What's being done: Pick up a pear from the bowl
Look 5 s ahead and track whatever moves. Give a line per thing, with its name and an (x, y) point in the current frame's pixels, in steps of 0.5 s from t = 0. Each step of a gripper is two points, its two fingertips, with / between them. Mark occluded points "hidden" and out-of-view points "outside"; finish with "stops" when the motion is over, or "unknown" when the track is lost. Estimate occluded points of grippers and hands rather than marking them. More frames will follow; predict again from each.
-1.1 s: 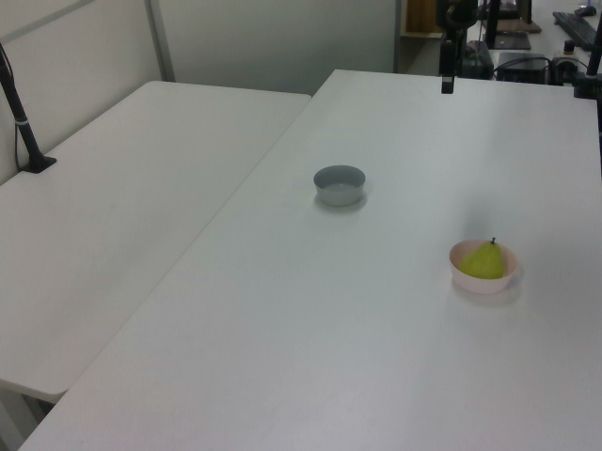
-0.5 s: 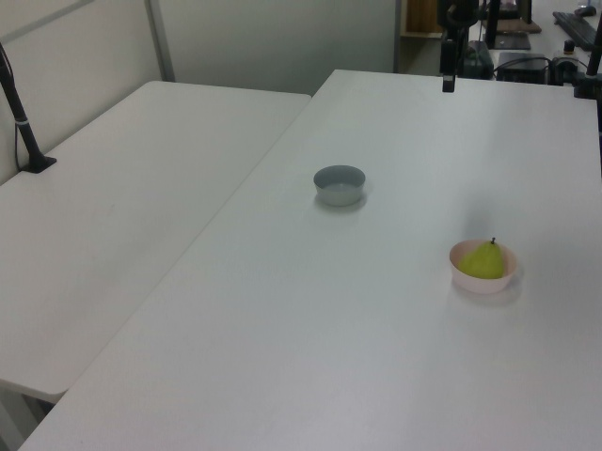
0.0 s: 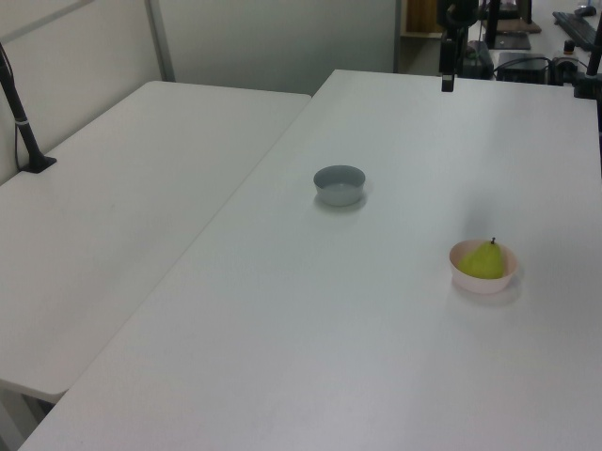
green pear: (483, 263) (483, 263) (483, 263) (483, 263) (483, 263) (483, 263) (483, 263) (483, 263) (482, 263) (481, 261) (484, 233)
gripper: (456, 75)/(448, 92) (460, 71)/(452, 87) (487, 72)/(483, 89) (499, 103)/(506, 123) (499, 141)/(510, 164) (489, 186)/(501, 212) (481, 223)/(494, 254) (478, 239)/(490, 269) (480, 251)/(492, 277) (480, 255)/(491, 277) (480, 232)/(490, 253)

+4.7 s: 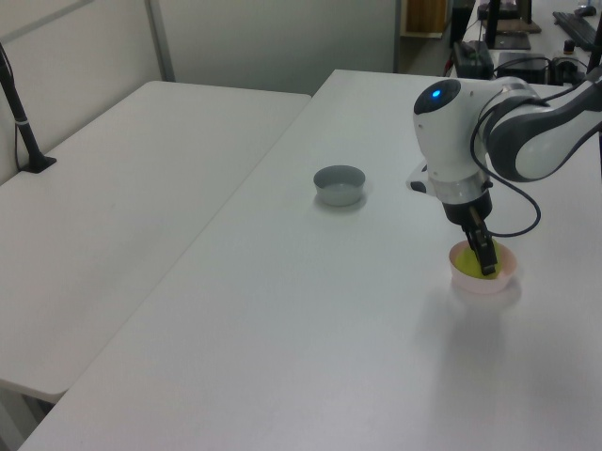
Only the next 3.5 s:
green pear: (480, 259) (488, 209) (493, 176) (446, 162) (420, 180) (420, 197) stops
gripper: (479, 251)/(489, 272) (489, 199)/(499, 218) (497, 168)/(506, 186) (446, 153)/(446, 168) (427, 172)/(424, 186) (425, 189)/(424, 207) (415, 148)/(411, 170) (436, 73)/(426, 93)

